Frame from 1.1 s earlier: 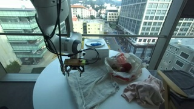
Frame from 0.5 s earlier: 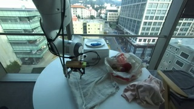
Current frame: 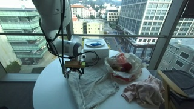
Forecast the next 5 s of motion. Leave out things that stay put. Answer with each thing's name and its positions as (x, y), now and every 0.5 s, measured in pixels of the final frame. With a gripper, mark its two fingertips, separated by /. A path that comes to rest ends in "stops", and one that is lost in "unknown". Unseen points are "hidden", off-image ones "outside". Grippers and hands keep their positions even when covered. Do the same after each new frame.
gripper: (79, 78)/(69, 78) (79, 79)/(69, 78) (75, 79)/(69, 79) (77, 78)/(66, 78) (76, 80)/(65, 79) (72, 78)/(61, 76) (72, 81)/(63, 79) (69, 81)/(66, 81) (67, 80)/(67, 79) (61, 82)/(60, 82) (57, 88)/(57, 87)

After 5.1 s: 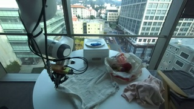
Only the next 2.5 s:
gripper: (57, 87)/(56, 87) (52, 87)/(51, 87) (54, 88)/(49, 86) (61, 85)/(51, 81) (73, 80)/(64, 75) (81, 75)/(71, 70)

